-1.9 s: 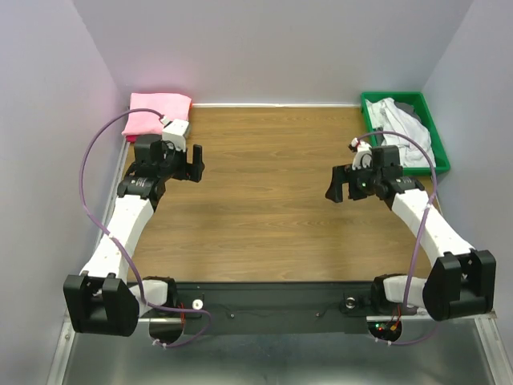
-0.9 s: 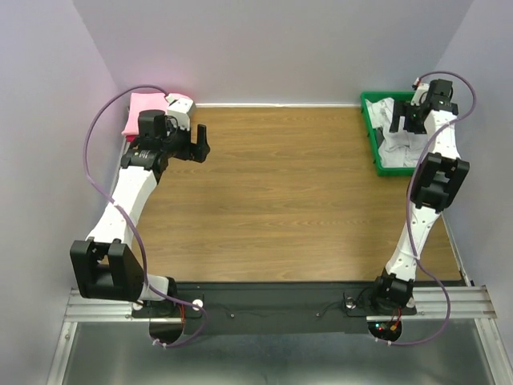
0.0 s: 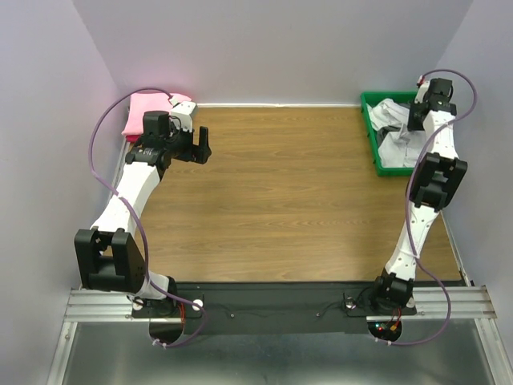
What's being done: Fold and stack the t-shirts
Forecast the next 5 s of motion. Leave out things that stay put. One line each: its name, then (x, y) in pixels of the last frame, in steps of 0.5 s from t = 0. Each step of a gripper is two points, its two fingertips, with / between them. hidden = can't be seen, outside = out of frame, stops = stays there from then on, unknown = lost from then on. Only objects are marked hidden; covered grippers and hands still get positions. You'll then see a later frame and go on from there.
white t-shirt: (402, 133) (404, 134) (404, 137) (404, 136) (411, 127) (425, 103) (395, 96) (314, 159) (290, 179) (289, 179) (283, 178)
robot's left gripper: (188, 146)/(211, 152) (189, 146)/(212, 152) (189, 146)/(212, 152) (190, 146)/(213, 152) (190, 146)/(213, 152) (187, 146)/(210, 152) (178, 138)/(200, 142) (168, 134)/(190, 138) (205, 159)/(220, 171) (230, 185)/(234, 189) (212, 195)/(212, 195)
robot's right gripper: (411, 128)/(413, 128) (424, 110)/(426, 110) (417, 126)/(417, 126) (420, 123)/(420, 123) (433, 102)/(433, 102) (465, 52)/(465, 52) (446, 33)/(446, 33) (293, 135)/(309, 122) (310, 176)/(326, 169) (315, 185)/(317, 184) (312, 152)/(312, 152)

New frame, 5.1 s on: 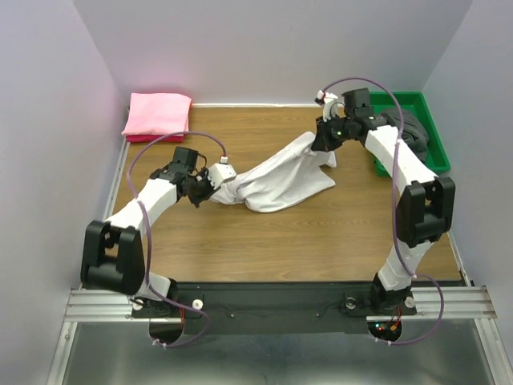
white t-shirt: (282, 178) (274, 197) (269, 208) (271, 208) (271, 209) (274, 207) (274, 205) (273, 192) (279, 141) (282, 107) (135, 183)
robot's left gripper: (209, 198)/(209, 198) (209, 192)/(211, 202) (257, 170)/(261, 183) (299, 188)/(300, 203) (316, 202)/(314, 211) (298, 200)/(298, 200) (238, 182)/(238, 182) (203, 158)/(203, 158) (185, 84)/(185, 84) (166, 70)/(166, 70) (66, 87)/(66, 87)
robot's right gripper: (312, 148)/(312, 148) (295, 206)/(295, 206) (312, 213)/(319, 204) (335, 200)/(346, 198) (334, 200)/(342, 200) (337, 199)/(337, 199) (339, 191)/(339, 191) (346, 167)/(346, 167) (366, 98)/(366, 98) (383, 73)/(383, 73) (473, 58)/(473, 58)

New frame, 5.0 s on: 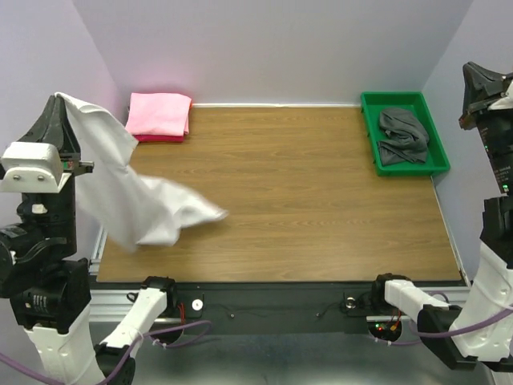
white t-shirt: (124, 188) (147, 210) (227, 137) (276, 203) (256, 223) stops
robot's left gripper: (66, 87)/(66, 87) (168, 116)/(168, 116) (185, 36)/(185, 36) (198, 187)/(198, 187) (185, 185)/(185, 185) (183, 181)/(183, 181) stops
robot's right gripper: (472, 58)/(472, 58) (343, 149)/(355, 143) (340, 154)/(353, 145) (334, 158)/(347, 151) (295, 182)/(304, 177) (283, 176)/(290, 172) (276, 186)/(282, 183) (277, 186)/(281, 184) (277, 185)/(282, 182) (278, 185)/(284, 182) (277, 187)/(280, 186)

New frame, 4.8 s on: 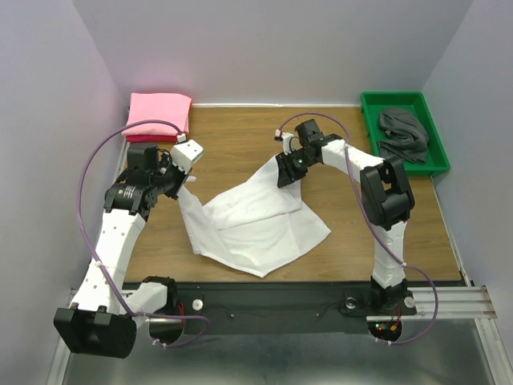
white t-shirt: (256, 223) (256, 221) (244, 194) (253, 113) (263, 154) (261, 213) (261, 235) (263, 219) (263, 215) (264, 213) (264, 224)
robot's left gripper: (184, 179)/(184, 179) (184, 178)/(184, 178) (161, 128)/(161, 128) (136, 60)/(136, 60) (79, 104)/(79, 104) (148, 115)/(148, 115) (194, 154)/(194, 154) (204, 137)/(204, 137) (204, 134)/(204, 134) (200, 136)/(200, 136) (199, 182)/(199, 182)
robot's right gripper: (278, 187)/(282, 184) (279, 185)/(279, 185) (301, 129)/(301, 129) (370, 54)/(370, 54) (493, 57)/(493, 57) (377, 98)/(377, 98) (334, 159)/(334, 159) (337, 150)/(337, 150) (335, 147)/(335, 147) (340, 142)/(340, 142) (345, 170)/(345, 170)

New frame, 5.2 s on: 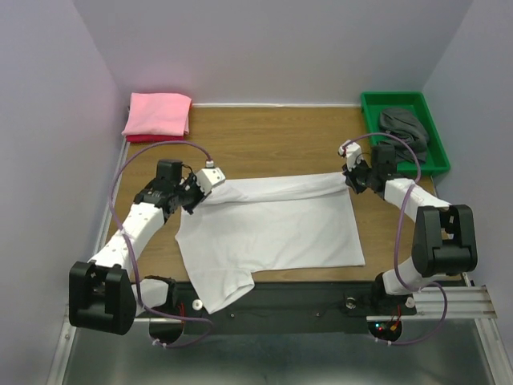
robot's left gripper: (203, 198)/(203, 198) (195, 199)/(202, 213) (214, 188)/(221, 199) (224, 195)/(231, 206) (234, 201)/(234, 202) (232, 224)/(234, 237) (209, 210)/(214, 223) (211, 241)/(211, 242) (185, 198)/(191, 206) (180, 182)/(189, 186) (188, 188)/(191, 188)
robot's right gripper: (346, 182)/(346, 182) (345, 183)/(355, 174) (338, 191)/(344, 187) (342, 198)/(345, 195) (343, 200)/(347, 196) (344, 200)/(349, 195) (343, 202)/(348, 197) (344, 203)/(348, 198) (344, 189)/(349, 184) (349, 177)/(356, 176) (340, 179)/(344, 178)

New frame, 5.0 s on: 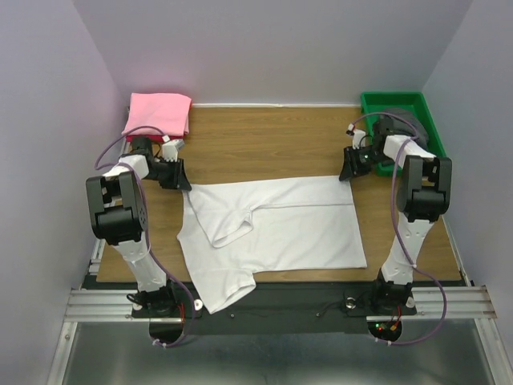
white t-shirt: (265, 232) (264, 222) (264, 221) (265, 221) (265, 221) (264, 220) (264, 220) (262, 210) (263, 209) (262, 198) (267, 190)
robot's left gripper: (188, 188)/(191, 188) (185, 183)/(185, 183) (182, 179)/(189, 179) (186, 179)/(190, 178) (185, 177)/(189, 176) (186, 181)/(193, 180) (185, 179)/(185, 179) (182, 170)/(185, 169) (191, 159)/(196, 160) (207, 179)/(210, 179) (197, 160)/(204, 164)
robot's right gripper: (340, 179)/(344, 179) (341, 172)/(345, 172) (340, 170)/(344, 169) (340, 170)/(344, 169) (339, 170)/(344, 169) (340, 170)/(344, 169) (341, 170)/(345, 169) (339, 165)/(345, 164) (338, 157)/(345, 155) (333, 171)/(338, 170) (335, 167)/(346, 162)

